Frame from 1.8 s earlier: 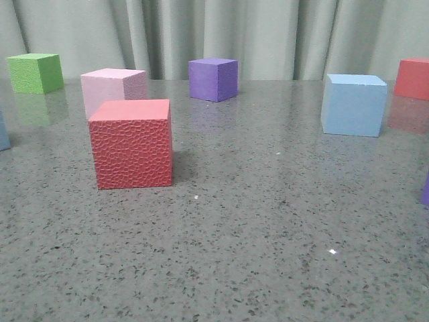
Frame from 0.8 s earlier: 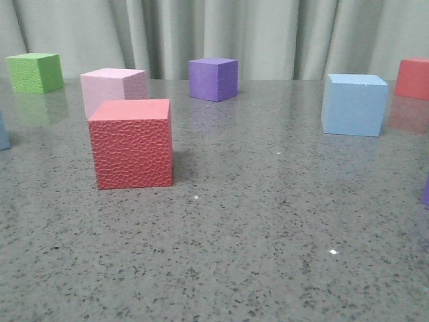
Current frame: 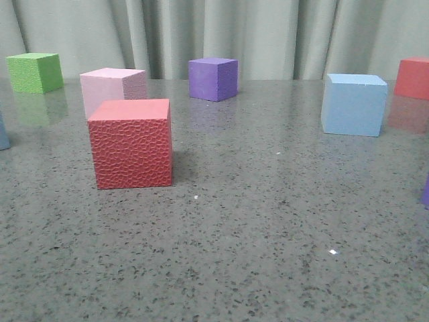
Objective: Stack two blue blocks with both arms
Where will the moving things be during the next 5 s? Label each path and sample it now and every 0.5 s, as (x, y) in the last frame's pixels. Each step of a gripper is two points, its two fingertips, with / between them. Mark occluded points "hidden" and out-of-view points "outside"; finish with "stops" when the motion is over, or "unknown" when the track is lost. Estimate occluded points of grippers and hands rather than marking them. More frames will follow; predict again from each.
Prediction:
light blue foam block: (354, 105) (354, 105) (354, 105) (354, 105) (354, 105) (354, 105) (354, 105) (354, 105) (353, 104) (336, 101) (253, 92)
robot's right gripper: outside outside outside outside outside (326, 15)/(373, 29) (333, 42)/(382, 52) (331, 76)/(380, 85) (330, 85)/(370, 93) (317, 73)/(356, 82) (227, 50)/(265, 62)

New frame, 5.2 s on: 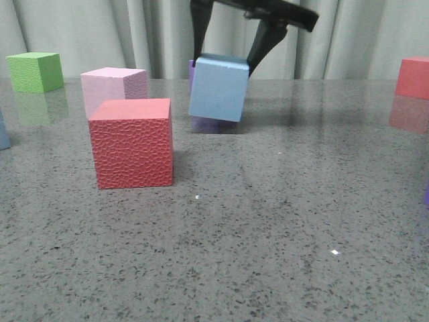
light blue foam block: (219, 88) (216, 90) (208, 104) stops
robot's right gripper: (202, 64)/(239, 77) (198, 68)/(235, 80) (190, 65)/(232, 81) (203, 34)/(243, 48) (269, 24)/(315, 33) outside/(401, 14) outside outside outside stops

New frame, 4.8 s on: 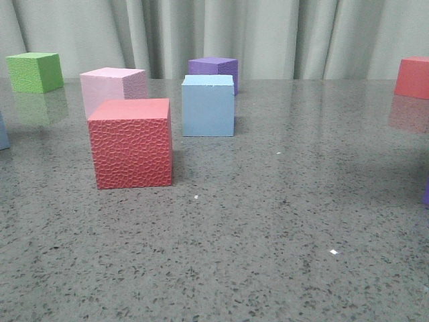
light blue foam block: (0, 121) (0, 121) (0, 121) (0, 121) (0, 121) (0, 115) (22, 26) (122, 35) (201, 41) (203, 36) (205, 32)
robot's left gripper: outside outside outside outside outside outside outside outside (184, 16)/(219, 2) (189, 16)/(225, 1) (187, 14)/outside

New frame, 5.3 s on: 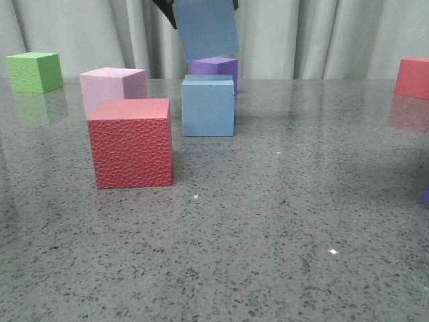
light blue foam block: (206, 29) (209, 40) (211, 51) stops

